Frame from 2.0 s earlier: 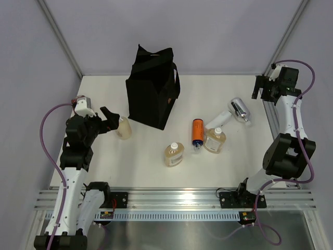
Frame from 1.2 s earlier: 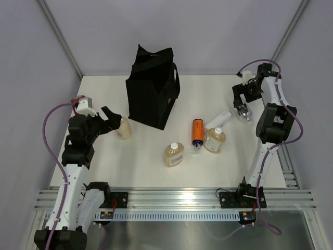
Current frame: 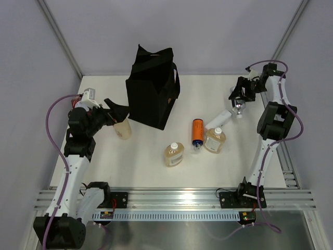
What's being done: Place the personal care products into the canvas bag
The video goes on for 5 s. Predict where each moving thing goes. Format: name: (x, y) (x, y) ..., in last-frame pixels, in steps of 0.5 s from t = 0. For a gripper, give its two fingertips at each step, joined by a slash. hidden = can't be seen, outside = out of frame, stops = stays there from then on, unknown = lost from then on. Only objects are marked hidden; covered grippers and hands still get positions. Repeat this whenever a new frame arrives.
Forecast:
black canvas bag: (152, 89) (152, 89) (152, 89) (156, 88) (153, 89) (155, 91) (151, 89) (157, 89) (166, 93) (169, 95) (170, 95)
silver bottle: (238, 101) (209, 79) (154, 61) (158, 72) (152, 79) hidden hidden hidden hidden hidden hidden
robot's left gripper: (118, 110)/(130, 107) (135, 97)/(144, 97) (129, 105)/(140, 106) (124, 115)/(137, 115) (125, 119)/(137, 119) (122, 121)/(136, 121) (109, 127)/(125, 122) (108, 128)/(124, 121) (109, 128)/(126, 121) (109, 127)/(125, 120) (108, 121)/(125, 114)
robot's right gripper: (229, 99)/(238, 101) (201, 77)/(207, 78) (146, 58)/(153, 56) (151, 78)/(159, 70) (149, 88)/(154, 76) (149, 103)/(156, 93) (147, 99)/(155, 86) (152, 83)/(157, 68) (153, 77)/(156, 66) (157, 96)/(165, 81) (169, 93)/(173, 75)

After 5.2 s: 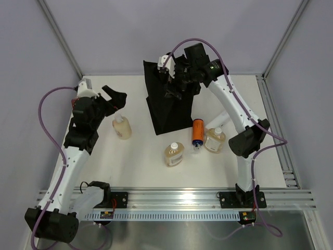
black canvas bag: (171, 94) (171, 94) (171, 94) (171, 94) (171, 94) (170, 92) (165, 89) (156, 91) stops
robot's left gripper: (111, 101)/(126, 94) (138, 68)/(152, 72) (139, 63)/(151, 70) (156, 69)/(162, 77) (162, 72)/(163, 73) (150, 61)/(150, 61) (134, 55)/(134, 55) (123, 65)/(131, 62) (102, 73)/(118, 72) (97, 102)/(114, 99) (95, 111)/(112, 107)
robot's right gripper: (166, 96)/(168, 78) (162, 103)/(163, 87) (164, 102)/(165, 86) (164, 100)/(165, 83) (163, 100)/(165, 84) (166, 97)/(170, 82) (176, 78)/(182, 68) (190, 96)/(196, 85) (220, 109)/(234, 115) (220, 110)/(232, 121) (212, 107)/(225, 116)

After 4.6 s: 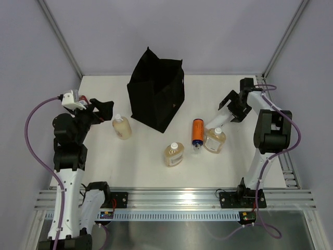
white bottle with dark cap: (219, 120) (214, 118) (218, 119) (220, 102) (214, 76) (178, 52) (169, 68) (158, 79) (160, 85) (162, 87) (162, 87)
robot's left gripper: (95, 104)/(112, 101) (95, 112)/(112, 108) (97, 113)/(114, 109) (98, 115)/(115, 111) (98, 116)/(115, 112) (99, 117)/(115, 114) (100, 120)/(116, 116) (104, 125)/(119, 119) (106, 132)/(119, 124) (109, 130)/(124, 124) (110, 125)/(127, 121)
robot's right gripper: (219, 110)/(231, 121) (212, 112)/(225, 120) (218, 114)/(225, 119) (225, 94)/(230, 100) (217, 66)/(219, 73) (188, 31)/(189, 36) (167, 60)/(173, 62) (155, 77)/(161, 71) (157, 87)/(164, 81) (152, 80)/(162, 69) (177, 75)/(183, 62)

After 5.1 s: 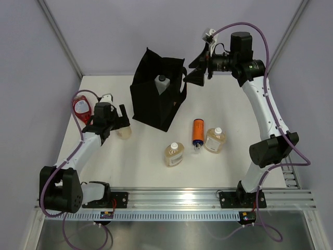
cream pump bottle: (122, 127) (122, 127) (124, 128) (129, 119) (138, 92) (154, 61) (160, 83) (162, 90) (166, 90) hidden hidden
robot's left gripper: (111, 123)/(128, 120) (114, 123)/(129, 122) (116, 124)/(131, 122) (122, 121)/(133, 114) (127, 88)/(132, 80) (145, 50)/(156, 46) (156, 75)/(169, 76) (153, 80)/(169, 81) (147, 60)/(164, 61) (133, 58)/(152, 63) (129, 105)/(145, 111)
robot's right gripper: (183, 79)/(188, 67) (193, 90)/(198, 80) (199, 95)/(204, 85) (203, 96)/(208, 88) (203, 98)/(208, 90) (203, 100)/(209, 93) (204, 107)/(209, 100) (206, 120)/(212, 110) (210, 127)/(215, 115) (211, 135)/(221, 121) (211, 142)/(220, 130)

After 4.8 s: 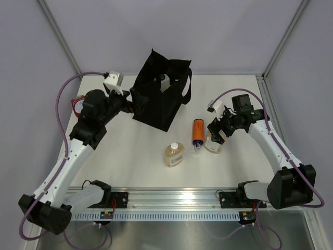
amber soap bottle: (214, 140) (215, 138) (216, 138) (216, 138) (213, 126) (211, 99) (179, 65) (172, 74) hidden (172, 90) (175, 91)
robot's left gripper: (130, 92)/(148, 97) (128, 112)/(144, 118) (129, 114)/(144, 119) (130, 116)/(145, 120) (130, 117)/(145, 122) (132, 120)/(147, 124) (136, 121)/(150, 123) (134, 122)/(148, 123) (105, 124)/(122, 117) (88, 132)/(102, 120) (75, 118)/(88, 107)
robot's right gripper: (212, 140)/(221, 127) (208, 139)/(214, 131) (209, 140)/(215, 133) (209, 132)/(217, 130) (211, 118)/(216, 120) (211, 85)/(213, 88) (182, 49)/(182, 52) (165, 57)/(167, 58) (152, 92)/(157, 86) (156, 93)/(165, 83) (165, 80)/(173, 68)

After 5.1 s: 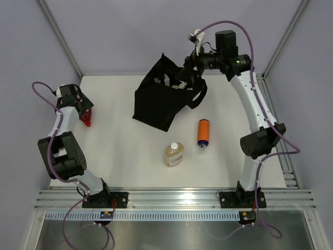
red bottle: (82, 109) (82, 109) (82, 109) (82, 109) (81, 110) (85, 112) (104, 116) (114, 118) (118, 112) (138, 89) (164, 80)
robot's left gripper: (74, 119)/(88, 107) (77, 120)/(90, 109) (77, 113)/(89, 102) (76, 112)/(88, 102) (74, 116)/(86, 107) (79, 114)/(83, 112) (108, 116)/(110, 113) (118, 120)/(119, 116) (120, 112)/(120, 109) (136, 86)/(138, 84) (173, 77)/(175, 72)
robot's right gripper: (175, 78)/(183, 66) (193, 100)/(199, 90) (194, 103)/(200, 93) (196, 102)/(202, 93) (196, 100)/(202, 93) (196, 102)/(202, 95) (197, 108)/(204, 101) (199, 110)/(206, 102) (202, 108)/(210, 101) (203, 108)/(210, 101) (206, 110)/(214, 103)

